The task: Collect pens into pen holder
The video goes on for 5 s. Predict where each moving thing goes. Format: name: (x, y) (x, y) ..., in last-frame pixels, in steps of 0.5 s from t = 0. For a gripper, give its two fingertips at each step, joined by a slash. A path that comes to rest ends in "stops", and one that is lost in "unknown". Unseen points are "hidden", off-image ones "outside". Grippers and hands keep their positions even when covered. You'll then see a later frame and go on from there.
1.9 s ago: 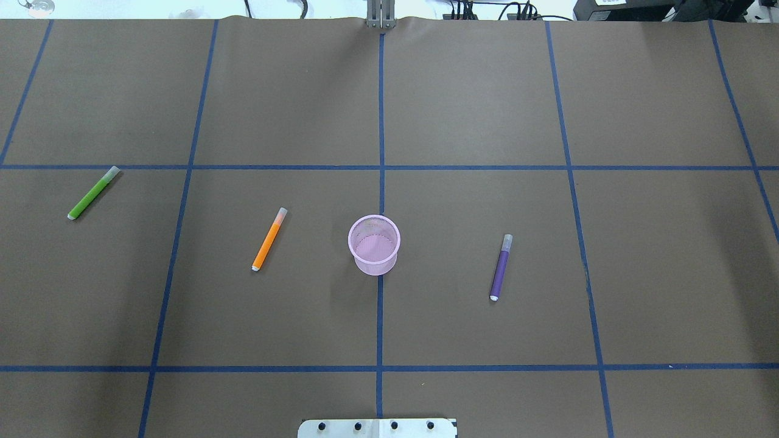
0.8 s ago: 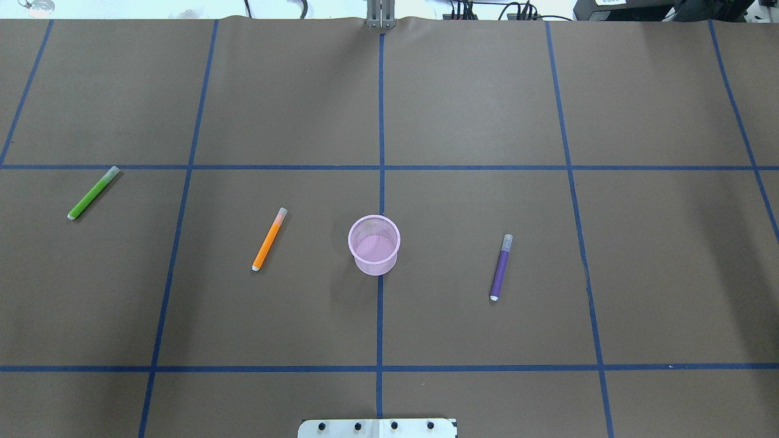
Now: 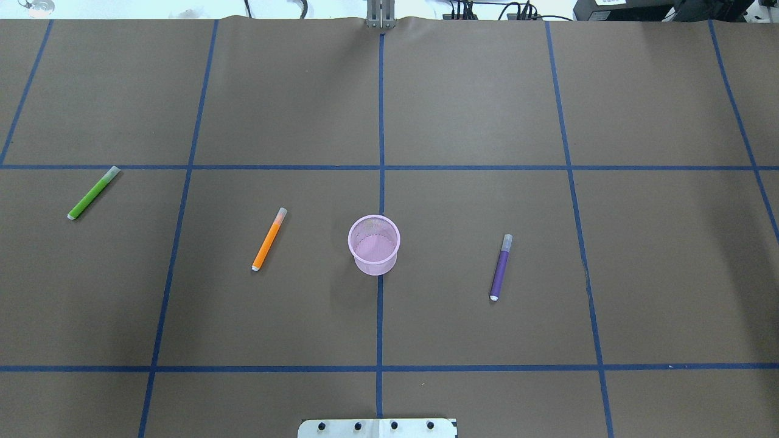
yellow pen: hidden hidden hidden hidden hidden hidden hidden hidden hidden (713, 126) (579, 121)
robot's right gripper: outside outside outside outside outside outside outside outside outside (698, 126)/(705, 124) (563, 117)/(570, 114)

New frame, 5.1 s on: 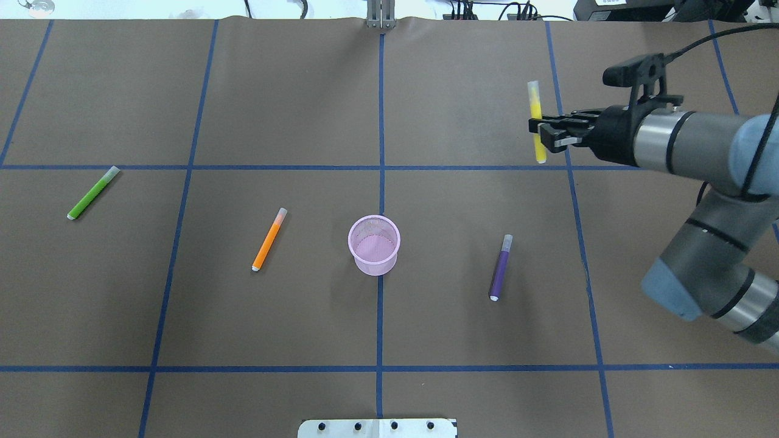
yellow pen: (537, 122) (425, 164) (386, 188) (380, 209) (377, 236) stops
robot's left gripper: outside outside outside outside outside outside (9, 150)/(38, 172) (67, 158)/(98, 176) (100, 173)/(129, 190) (111, 178)/(127, 190) (122, 179)/(127, 182)
robot's right gripper: (532, 123)/(539, 121) (415, 165)/(423, 161) (376, 189)/(385, 186) (366, 202)/(384, 196) (355, 202)/(404, 189) (413, 157)/(461, 152) (528, 103)/(576, 101) (634, 107)/(679, 96) (653, 110)/(697, 97) stops

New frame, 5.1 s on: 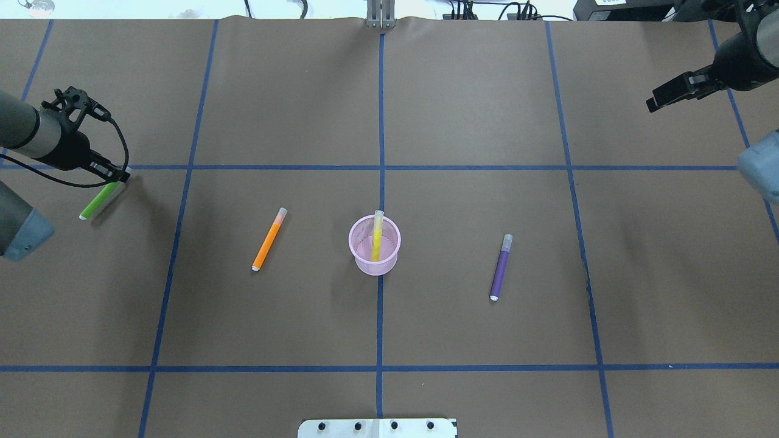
green pen: (105, 195) (142, 156) (179, 140) (303, 176) (367, 233) (377, 252) stops
robot's left gripper: (124, 175)/(129, 179) (165, 132)/(170, 137) (225, 114)/(229, 119) (336, 156)/(341, 161) (384, 182)/(389, 189) (381, 177)/(397, 196) (353, 156)/(380, 181) (288, 159)/(323, 183) (191, 160)/(240, 177) (129, 144)/(178, 164) (126, 142)/(176, 162)
robot's right gripper: (651, 107)/(695, 95) (652, 107)/(696, 96) (651, 107)/(696, 95) (650, 105)/(695, 94) (650, 105)/(694, 94) (650, 105)/(694, 93) (643, 100)/(689, 92) (602, 121)/(649, 116) (546, 161)/(596, 164) (498, 215)/(545, 222) (477, 235)/(515, 243)

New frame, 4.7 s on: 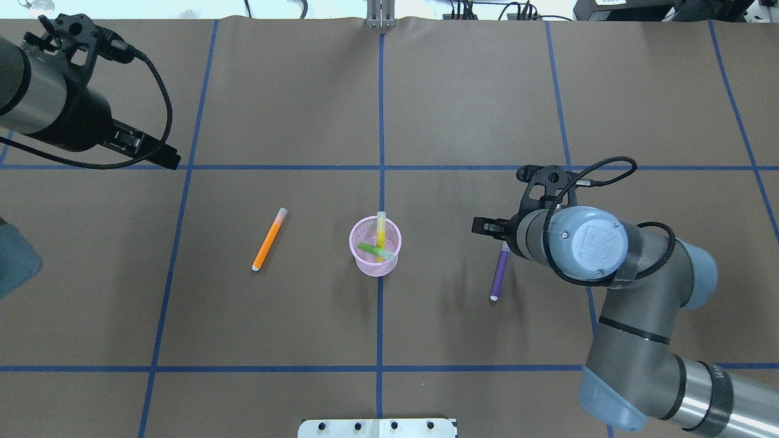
purple pen: (502, 268) (502, 268) (502, 268) (502, 268) (502, 268) (499, 260) (482, 229) (447, 192) (408, 186) (383, 192) (376, 197)
robot's right gripper: (482, 229)/(526, 237) (480, 236)/(516, 244) (495, 239)/(518, 245) (495, 245)/(515, 250) (492, 251)/(511, 256) (496, 253)/(503, 255) (487, 214)/(495, 216) (442, 172)/(451, 172) (404, 173)/(413, 172) (375, 181)/(384, 179) (370, 185)/(379, 183)

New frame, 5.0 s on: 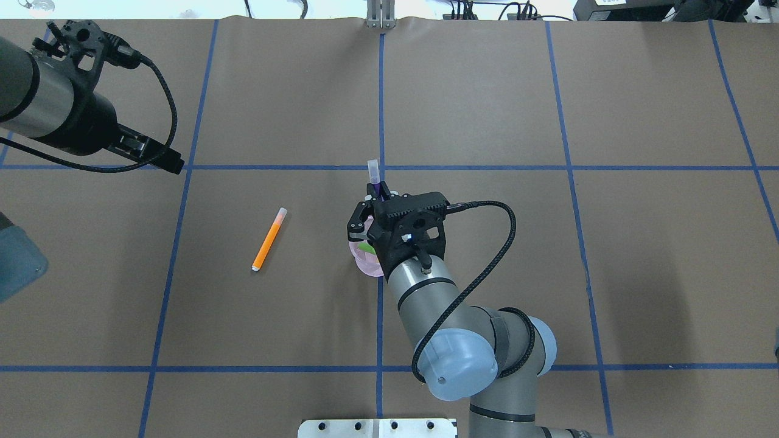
purple pen: (376, 197) (376, 217) (375, 237) (375, 247) stops
orange pen: (269, 240) (269, 240) (269, 240) (269, 240) (269, 240) (269, 240) (269, 240) (269, 240) (279, 228) (293, 213) (312, 202)
robot's left gripper: (131, 148)/(180, 167) (131, 148)/(180, 167) (133, 150)/(181, 169) (149, 160)/(197, 176) (205, 183)/(249, 195) (238, 199)/(280, 210) (254, 216)/(289, 226) (271, 217)/(295, 224) (281, 215)/(291, 218) (286, 195)/(293, 198) (325, 163)/(332, 166)
robot's right gripper: (370, 185)/(380, 183) (340, 192)/(377, 186) (315, 182)/(372, 174) (366, 137)/(418, 132) (470, 105)/(520, 103) (556, 104)/(604, 97) (568, 106)/(615, 97) stops

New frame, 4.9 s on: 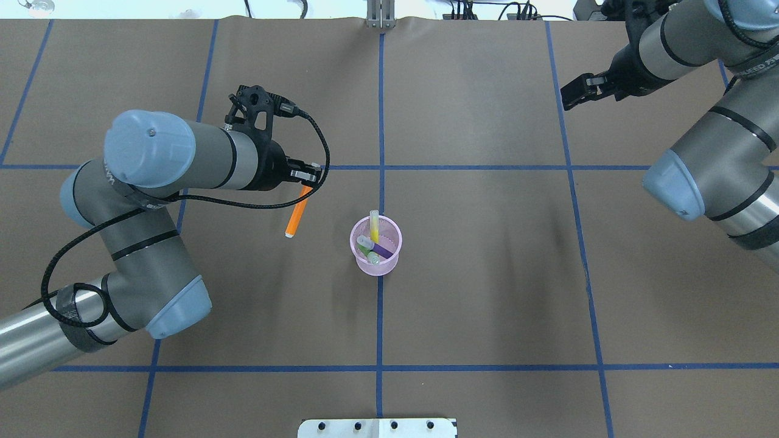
orange pen: (302, 202) (337, 201) (371, 201) (385, 210) (377, 229) stops
robot's left gripper: (312, 171)/(319, 174) (354, 159)/(360, 163) (394, 171)/(400, 176) (401, 170)/(407, 175) (390, 165)/(413, 184) (370, 159)/(406, 185) (273, 150)/(310, 172) (109, 141)/(146, 167) outside outside outside
robot's right gripper: (567, 105)/(614, 96) (566, 104)/(614, 95) (566, 103)/(613, 95) (566, 103)/(613, 95) (566, 103)/(613, 95) (570, 105)/(617, 96) (619, 104)/(667, 94) (717, 112)/(764, 100) outside outside outside

